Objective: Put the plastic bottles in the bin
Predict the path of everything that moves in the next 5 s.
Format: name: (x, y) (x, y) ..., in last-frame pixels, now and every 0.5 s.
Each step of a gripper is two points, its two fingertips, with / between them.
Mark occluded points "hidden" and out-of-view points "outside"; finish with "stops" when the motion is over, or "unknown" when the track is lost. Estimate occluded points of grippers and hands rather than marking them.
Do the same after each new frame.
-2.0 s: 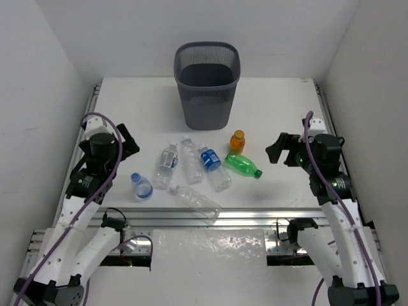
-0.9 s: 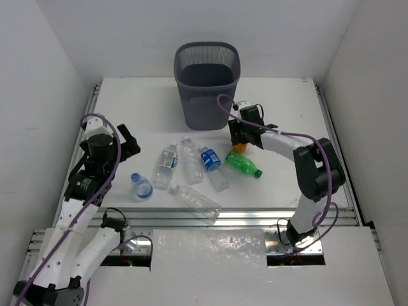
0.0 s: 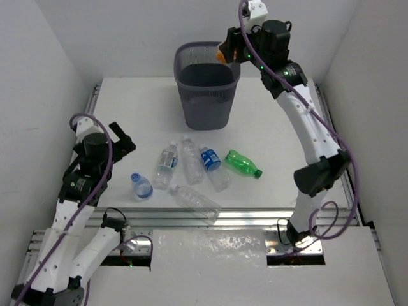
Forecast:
orange bottle: (227, 54) (215, 74) (210, 94) (209, 103) (211, 103) (214, 102) (218, 100) (222, 99) (222, 99) (222, 99) hidden
small bottle with blue cap: (141, 186) (141, 186) (141, 186) (137, 172) (127, 134) (167, 46) (199, 87) (203, 100) (201, 100) (198, 99) hidden
green bottle: (242, 164) (242, 164) (242, 164) (242, 164) (242, 164) (242, 164) (242, 164) (240, 162) (233, 156) (225, 147) (222, 110)
left gripper: (113, 123)/(135, 147) (124, 141)/(132, 159) (141, 163)/(130, 173) (143, 162)/(126, 170) (129, 132)/(122, 140) (162, 46)/(154, 58) (165, 41)/(186, 65) (146, 73)/(174, 91) (183, 108)/(202, 121) (217, 139)/(228, 147) (220, 98)/(229, 108)
right gripper: (221, 50)/(228, 62) (220, 75)/(229, 82) (232, 102)/(248, 102) (239, 116)/(257, 112) (241, 116)/(259, 113) (255, 131)/(271, 131) (250, 157)/(266, 155) (238, 170)/(250, 164) (230, 165)/(242, 159) (223, 160)/(234, 153) (228, 158)/(240, 147)

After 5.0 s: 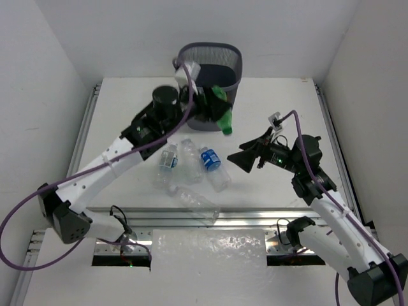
green bottle: (222, 110) (195, 66) hidden hidden hidden hidden hidden hidden hidden hidden hidden
bottle with blue label: (215, 168) (215, 168) (222, 163) (231, 158) (228, 155) (220, 97) (203, 50) (216, 93) stops
clear unlabelled bottle: (197, 202) (197, 202) (197, 202) (197, 202) (197, 202) (197, 202) (197, 202) (197, 202) (197, 202) (199, 180) (195, 157)
left gripper: (220, 97)/(229, 107) (194, 18)/(206, 46) (191, 69)/(208, 94) (186, 122)/(208, 145) (218, 139)/(231, 150) (216, 82)/(229, 94) (187, 11)/(202, 29) (163, 44)/(184, 66) (134, 118)/(157, 132) (168, 156)/(179, 168) (185, 138)/(197, 152)
right gripper: (228, 157)/(240, 147) (231, 164)/(256, 170) (230, 167)/(249, 165) (231, 169)/(245, 158) (225, 169)/(240, 157) (231, 169)/(253, 162) (232, 179)/(255, 185) (215, 199)/(232, 193) (204, 212)/(207, 199) (205, 199)/(212, 185) (203, 188)/(215, 173)

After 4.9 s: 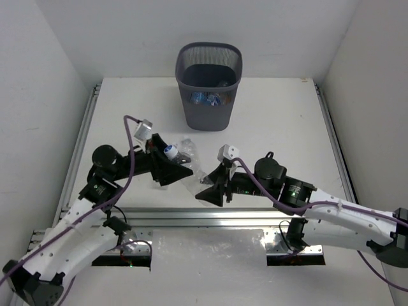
clear unlabelled bottle: (191, 176) (206, 102) (202, 62) (210, 93) (210, 94) (210, 94) (210, 94) (210, 94) (214, 93) stops
clear unlabelled bottle: (191, 161) (191, 161) (191, 161) (192, 161) (205, 168) (210, 170) (209, 133) (191, 66) (200, 78) (205, 89) (205, 89)
clear bottle with white and blue label: (165, 167) (165, 167) (165, 167) (165, 167) (165, 167) (165, 167) (165, 167) (165, 167) (165, 167) (165, 167) (171, 110)
left gripper: (182, 157)/(193, 173) (194, 81)/(208, 90) (188, 21)/(207, 43) (143, 62)/(165, 81) (153, 113)/(178, 132) (173, 133)/(201, 157) (190, 108)/(207, 118) (180, 24)/(199, 40) (161, 55)/(180, 75) (178, 156)/(152, 158) (173, 108)/(171, 113)
right gripper: (196, 196)/(204, 180) (224, 167)/(247, 153) (229, 171)/(250, 185) (190, 173)/(202, 168) (200, 176)/(212, 168) (205, 176)/(216, 165) (217, 169)/(235, 152) (230, 168)/(252, 152) (233, 170)/(256, 153) (230, 175)/(252, 158) (231, 173)/(253, 157)

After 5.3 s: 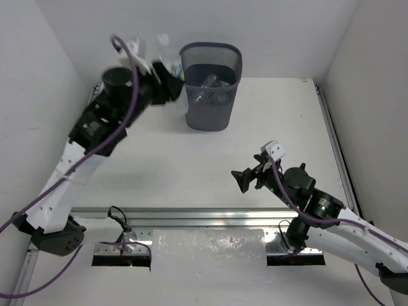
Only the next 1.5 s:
clear bottle with white and blue label: (174, 75) (194, 34) (205, 79) (207, 87)
left gripper: (170, 73)/(184, 83) (185, 6)/(199, 16) (183, 13)/(201, 35) (117, 102)/(139, 109)
right gripper: (231, 172)/(254, 156) (243, 166)/(266, 162) (252, 162)/(275, 179) (264, 181)/(280, 182)

